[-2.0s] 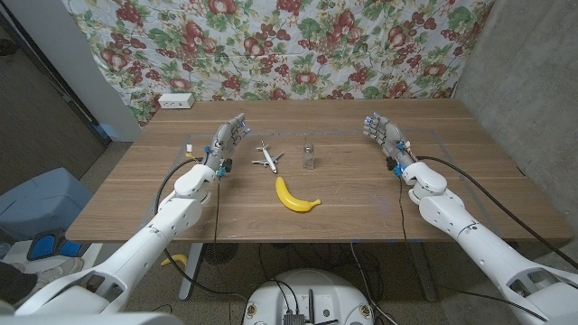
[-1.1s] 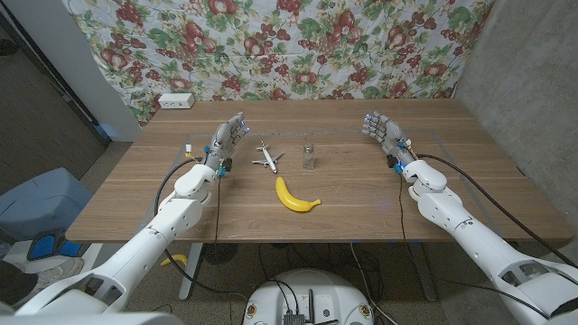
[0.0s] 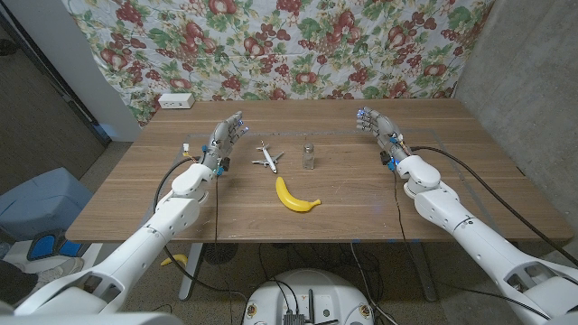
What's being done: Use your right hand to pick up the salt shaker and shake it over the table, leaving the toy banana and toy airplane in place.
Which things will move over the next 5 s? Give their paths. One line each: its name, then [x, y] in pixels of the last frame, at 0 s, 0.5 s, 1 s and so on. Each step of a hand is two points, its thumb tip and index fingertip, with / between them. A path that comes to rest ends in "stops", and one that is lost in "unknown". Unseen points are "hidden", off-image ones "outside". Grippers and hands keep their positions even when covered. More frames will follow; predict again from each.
right robot hand: [372, 119]/[365, 108] [368, 120]/[360, 110] [365, 123]/[355, 112] [360, 125]/[351, 114] [356, 128]/[348, 118] [351, 131]/[344, 122] [346, 134]/[340, 126] [341, 137]/[336, 130] [336, 140]/[333, 133] [330, 144]/[329, 135] [326, 148]/[326, 138]

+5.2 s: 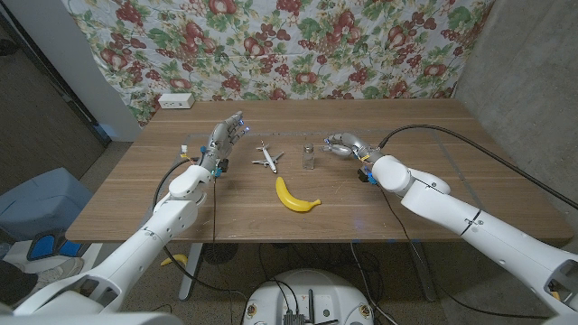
right robot hand: [324, 149]/[325, 139] [321, 151]/[322, 141] [318, 153]/[318, 142] [315, 154]/[316, 144] [313, 156]/[313, 146] stops

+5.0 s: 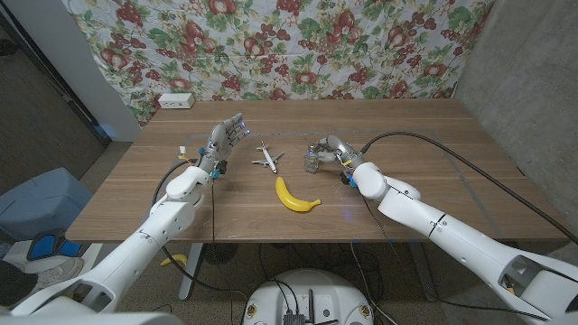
glass salt shaker: [312, 160] [317, 155] [322, 151] [327, 146] [333, 141] [339, 135] [345, 129] [350, 124] [351, 123] [348, 126] [343, 131]
right robot hand: [313, 156]/[312, 148] [318, 153]/[316, 144] [322, 148]/[321, 139] [329, 143]/[327, 135] [335, 138]/[333, 130] [341, 134]/[339, 125] [347, 128]/[347, 119] [353, 124]/[353, 115] [356, 122]/[355, 113] [352, 124]/[350, 116] [347, 128]/[345, 121]

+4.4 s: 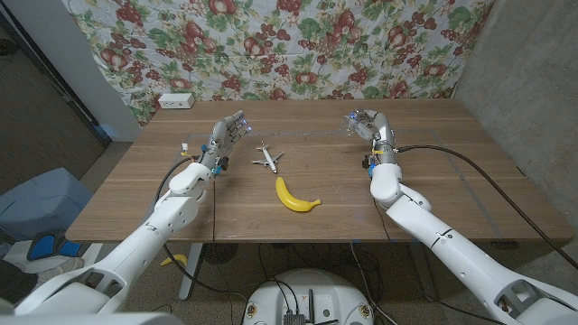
glass salt shaker: [349, 125] [344, 130] [343, 132] [349, 128] [353, 125] [351, 126] [350, 127] [345, 132] [342, 135] [346, 132] [353, 127]
right robot hand: [353, 124]/[351, 115] [348, 128]/[346, 120] [347, 129]/[346, 121] [353, 126]/[351, 118] [357, 124]/[355, 115] [356, 125]/[354, 116] [354, 125]/[352, 117] [349, 130]/[346, 122] [346, 132]/[345, 125] [350, 129]/[349, 122] [356, 125]/[355, 117]

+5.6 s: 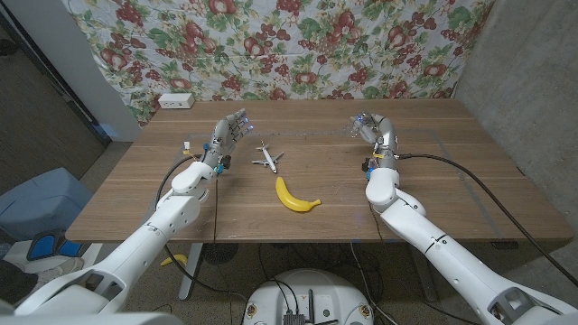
glass salt shaker: [355, 126] [349, 132] [343, 137] [341, 137] [346, 131] [354, 128] [352, 128] [349, 129] [341, 136] [340, 139] [343, 135]
right robot hand: [359, 125]/[358, 116] [353, 129]/[352, 121] [347, 133]/[346, 125] [345, 134]/[343, 127] [350, 129]/[349, 121] [358, 126]/[356, 118] [357, 126]/[355, 118] [353, 127]/[351, 119] [346, 133]/[344, 126] [344, 135]/[342, 128] [348, 132]/[346, 125]

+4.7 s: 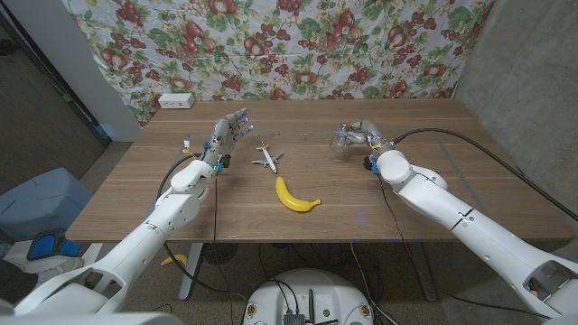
glass salt shaker: [340, 139] [345, 132] [352, 128] [352, 127] [344, 132] [338, 138] [339, 138] [346, 132] [355, 127] [349, 131] [343, 135]
right robot hand: [344, 135]/[342, 128] [350, 129]/[348, 122] [357, 126]/[355, 118] [357, 125]/[355, 117] [349, 129]/[348, 122] [344, 134]/[342, 127] [344, 134]/[342, 127] [351, 129]/[350, 121] [360, 125]/[359, 117] [355, 128]/[353, 121] [349, 131]/[347, 124]

